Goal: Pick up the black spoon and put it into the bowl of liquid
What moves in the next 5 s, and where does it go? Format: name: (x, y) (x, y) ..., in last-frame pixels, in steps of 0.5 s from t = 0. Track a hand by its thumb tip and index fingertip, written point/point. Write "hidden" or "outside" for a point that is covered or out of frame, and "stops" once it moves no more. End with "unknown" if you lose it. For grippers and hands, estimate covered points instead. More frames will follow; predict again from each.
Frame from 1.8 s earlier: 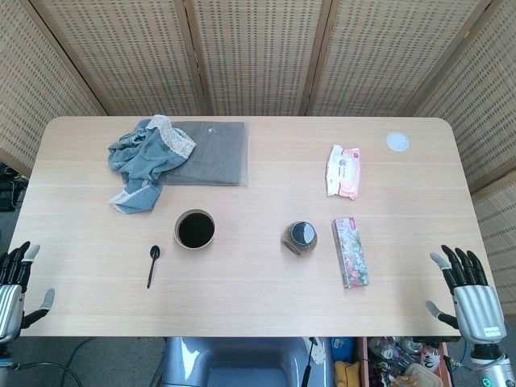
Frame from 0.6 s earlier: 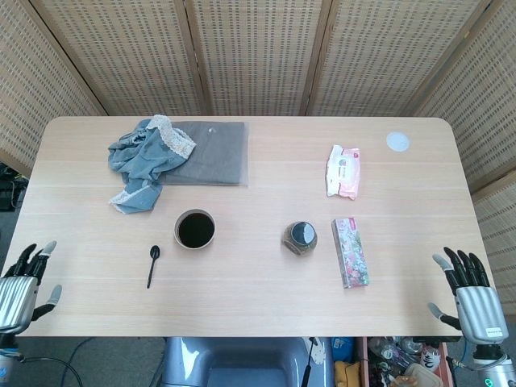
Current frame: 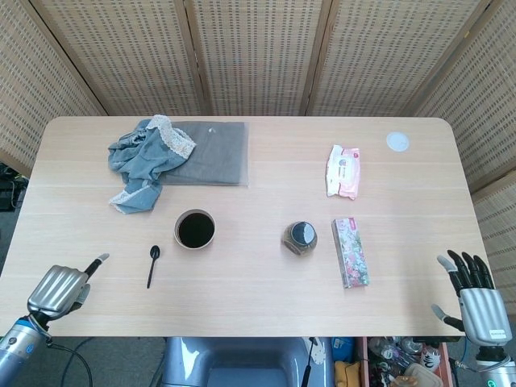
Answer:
black spoon: (152, 266) (152, 266) (152, 266) (152, 266) (152, 266) (147, 262) (141, 256) stops
left hand: (88, 286)/(107, 256) (106, 289)/(128, 263) (129, 292)/(151, 270) (133, 295)/(154, 276) (133, 296)/(154, 277) (125, 290)/(144, 270) (120, 277)/(137, 256) (123, 265)/(139, 241) (119, 250)/(125, 228) (120, 254)/(123, 241) (122, 256)/(125, 247)
right hand: (433, 306)/(439, 257) (435, 306)/(440, 258) (438, 307)/(444, 258) (442, 308)/(449, 260) (445, 309)/(453, 260) (446, 310)/(454, 261) (448, 311)/(457, 262) stops

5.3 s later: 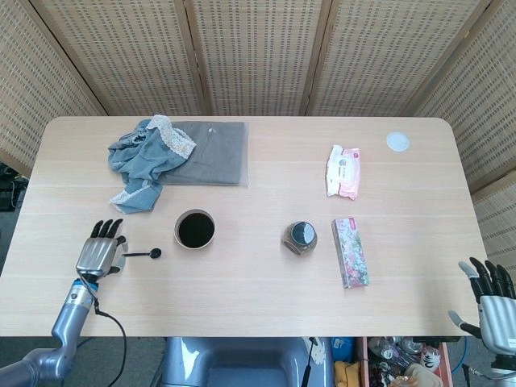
black spoon: (140, 254) (140, 254) (140, 254) (141, 255) (139, 256) (135, 252) (141, 241) (155, 228) (171, 225) (187, 226) (194, 227)
left hand: (123, 257)/(126, 250) (125, 257)/(127, 251) (127, 257)/(130, 252) (129, 257)/(131, 252) (127, 257)/(129, 252) (122, 252)/(124, 247) (128, 239)/(131, 234) (144, 225)/(147, 220) (162, 220)/(166, 215) (180, 219)/(185, 214) (191, 218)/(196, 214)
right hand: (450, 311)/(460, 263) (451, 311)/(461, 263) (452, 312)/(463, 264) (454, 313)/(465, 265) (454, 314)/(466, 265) (453, 313)/(464, 264) (452, 313)/(463, 264) (452, 314)/(463, 265) (455, 314)/(467, 266) (458, 315)/(471, 266) (462, 316)/(475, 268)

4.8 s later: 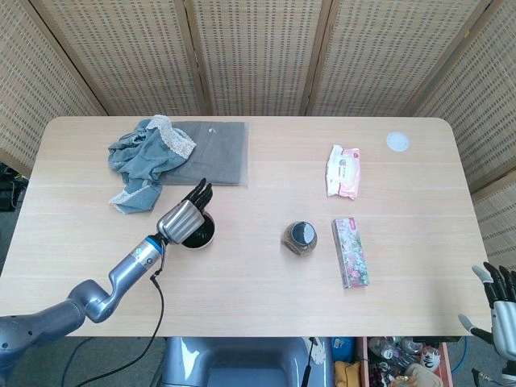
left hand: (189, 219)/(193, 214) (196, 217)/(200, 212) (192, 220)/(196, 216) (195, 224)/(200, 219) (193, 222)/(197, 217) (192, 223)/(197, 218) (196, 221)/(201, 216) (186, 220)/(191, 215) (192, 221)/(197, 216) (184, 218)/(189, 212) (182, 219)/(197, 201)
right hand: (460, 315)/(473, 267) (464, 317)/(478, 269) stops

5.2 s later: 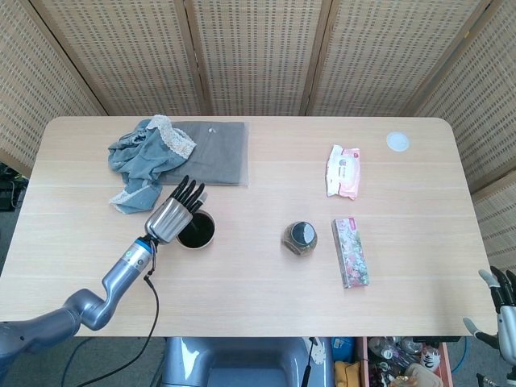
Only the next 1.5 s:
left hand: (184, 221)/(206, 195) (155, 228)/(166, 196) (104, 253)/(104, 214) (80, 273)/(74, 231)
right hand: (465, 318)/(480, 271) (459, 315)/(472, 266) (450, 311)/(461, 262) (447, 309)/(456, 260)

